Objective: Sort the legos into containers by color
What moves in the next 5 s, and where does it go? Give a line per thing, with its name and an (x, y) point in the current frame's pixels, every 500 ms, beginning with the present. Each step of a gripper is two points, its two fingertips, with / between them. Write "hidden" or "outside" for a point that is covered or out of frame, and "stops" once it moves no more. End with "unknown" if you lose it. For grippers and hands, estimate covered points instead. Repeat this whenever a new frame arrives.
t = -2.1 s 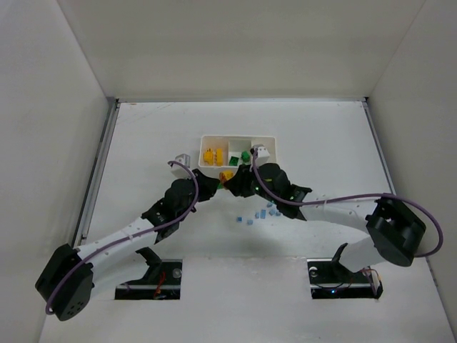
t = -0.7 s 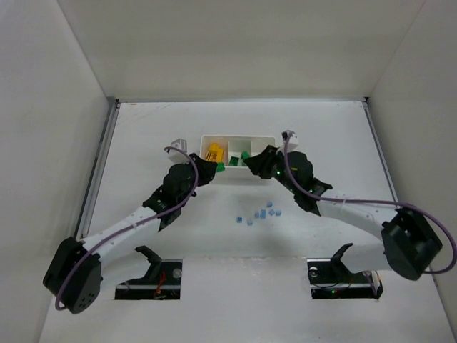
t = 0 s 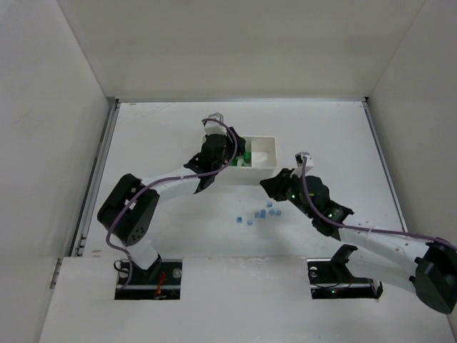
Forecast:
small blue lego: (269, 204) hidden hidden hidden hidden hidden (253, 163) (253, 163) hidden hidden (253, 163)
small blue lego: (239, 219) (239, 219) hidden hidden hidden hidden hidden hidden hidden hidden (257, 160)
robot's left gripper: (233, 142)/(244, 140) (234, 184)/(242, 185) (235, 209)/(245, 212) (233, 216)/(245, 220) (234, 217)/(245, 220) (235, 216)/(244, 218) (238, 216)/(242, 217) (245, 178)/(249, 179) (260, 147)/(265, 147) (248, 157)/(259, 158) (237, 206)/(248, 210)
robot's right gripper: (261, 181)/(264, 181) (270, 197)/(279, 198) (265, 200)/(274, 201) (266, 203)/(272, 203) (266, 195)/(269, 195) (259, 152)/(267, 152) (263, 161)/(273, 161) (280, 197)/(283, 197) (278, 208)/(285, 210) (275, 212)/(283, 213) (276, 209)/(279, 209)

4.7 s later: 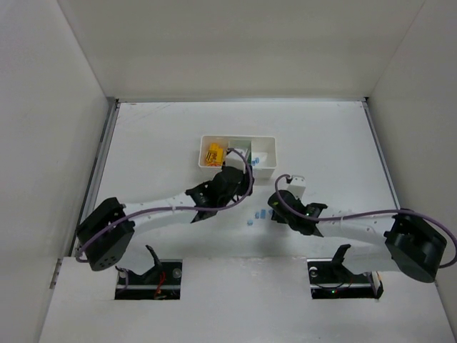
small blue lego: (250, 222) hidden hidden hidden hidden hidden hidden hidden hidden (261, 165) (261, 165)
robot's left gripper: (243, 176)/(253, 179) (237, 212)/(249, 216) (240, 218)/(252, 224) (243, 220)/(254, 225) (249, 221)/(253, 223) (247, 213)/(252, 215) (251, 159)/(256, 160) (258, 152)/(269, 154) (241, 177)/(251, 179) (244, 202)/(255, 206) (249, 211)/(260, 216)
robot's right gripper: (274, 211)/(281, 212) (278, 204)/(281, 205) (265, 151)/(272, 152) (267, 160)/(277, 161) (270, 178)/(279, 179) (271, 191)/(280, 192) (270, 202)/(277, 202) (269, 211)/(277, 211) (269, 209)/(275, 209) (273, 204)/(276, 204) (268, 150)/(273, 151)

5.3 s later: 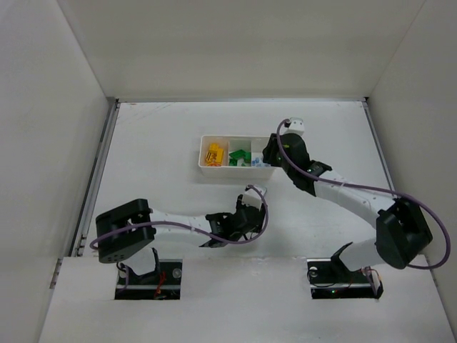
rectangular blue lego: hidden hidden hidden hidden (263, 214) hidden hidden hidden hidden hidden (262, 161)
robot's left gripper: (253, 211)/(263, 216) (253, 213)/(262, 217) (254, 212)/(260, 214) (253, 208)/(257, 209) (262, 158)/(265, 159) (249, 154)/(262, 157) (209, 166)/(224, 166) (197, 177)/(212, 176) (188, 185)/(203, 182) (179, 189)/(196, 183) (176, 195)/(193, 188)
robot's right gripper: (265, 150)/(274, 151) (272, 177)/(280, 178) (270, 194)/(277, 195) (268, 198)/(277, 199) (266, 202)/(274, 203) (261, 212)/(270, 212) (261, 210)/(267, 210) (265, 209)/(267, 209) (269, 164)/(272, 164) (266, 145)/(278, 146) (301, 182)/(311, 187)

